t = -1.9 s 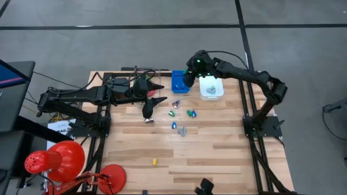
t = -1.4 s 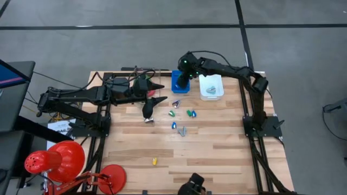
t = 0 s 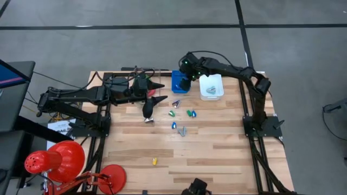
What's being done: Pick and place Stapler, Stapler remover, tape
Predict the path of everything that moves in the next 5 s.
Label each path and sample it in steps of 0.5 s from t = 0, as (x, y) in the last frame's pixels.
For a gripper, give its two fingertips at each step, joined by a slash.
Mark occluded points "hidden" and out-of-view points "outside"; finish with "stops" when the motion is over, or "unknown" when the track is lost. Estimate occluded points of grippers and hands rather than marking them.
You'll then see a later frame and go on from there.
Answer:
robot's right gripper: (181, 84)/(185, 77) (185, 96)/(187, 88) (184, 110)/(184, 101) (186, 126)/(185, 117) (188, 130)/(187, 121) (187, 125)/(185, 116) (197, 121)/(196, 112) (203, 119)/(202, 109) (204, 118)/(203, 107) (204, 115)/(203, 102) (201, 118)/(198, 105)

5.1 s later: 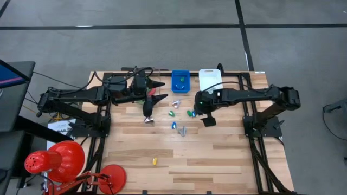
small green stapler: (189, 113) (189, 113) (189, 113) (189, 113) (189, 113) (189, 113) (189, 113) (170, 122) stops
robot's right gripper: (200, 119)/(197, 106) (199, 119)/(196, 107) (193, 117)/(190, 106) (194, 117)/(191, 107) (195, 119)/(192, 109) (194, 118)/(192, 109) (195, 117)/(193, 111) (194, 115)/(193, 112) (194, 116)/(193, 112) (193, 118)/(192, 109) (188, 118)/(187, 109)

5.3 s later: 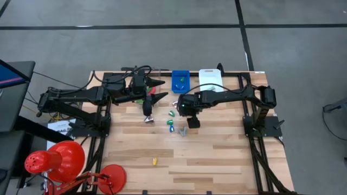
small blue stapler: hidden (189, 114) (189, 114) (189, 114) (189, 113) (188, 107) (188, 101) (189, 90) (187, 81) (183, 81) (181, 81)
robot's right gripper: (187, 120)/(185, 111) (189, 118)/(188, 109) (189, 118)/(188, 110) (190, 118)/(189, 112) (190, 116)/(189, 113) (189, 113)/(189, 111) (189, 107)/(188, 104) (187, 92)/(188, 89) (184, 79)/(185, 76) (181, 81)/(181, 78) (179, 80)/(180, 77)

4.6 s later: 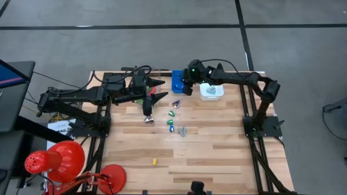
robot's right gripper: (180, 81)/(181, 79) (179, 80)/(180, 77) (180, 83)/(182, 78) (181, 87)/(184, 79) (182, 96)/(183, 87) (184, 117)/(183, 108) (187, 128)/(188, 120) (185, 128)/(188, 121) (185, 131)/(188, 124) (184, 130)/(187, 125) (183, 133)/(187, 126)

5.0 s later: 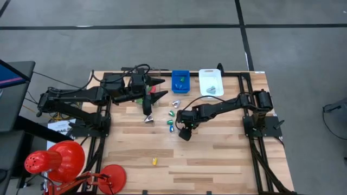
gray staple remover: hidden hidden hidden hidden (183, 122) (187, 105) (197, 86) (206, 75) (211, 73) (211, 77) (211, 83)
robot's right gripper: (183, 133)/(187, 126) (184, 131)/(186, 128) (185, 130)/(185, 129) (185, 129)/(185, 129) (185, 122)/(185, 122) (188, 102)/(188, 102) (197, 86)/(197, 86) (207, 74)/(207, 74) (215, 69)/(215, 69) (215, 69)/(215, 69) (212, 72)/(214, 71)

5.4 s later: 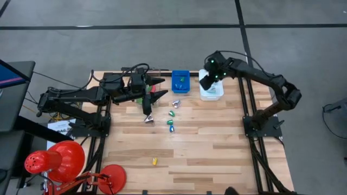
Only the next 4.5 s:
robot's right gripper: (203, 81)/(205, 80) (194, 100)/(195, 98) (192, 112)/(192, 110) (191, 113)/(192, 110) (193, 109)/(193, 105) (195, 105)/(193, 94) (201, 98)/(199, 87) (191, 97)/(190, 86) (187, 104)/(187, 94) (178, 106)/(179, 97)

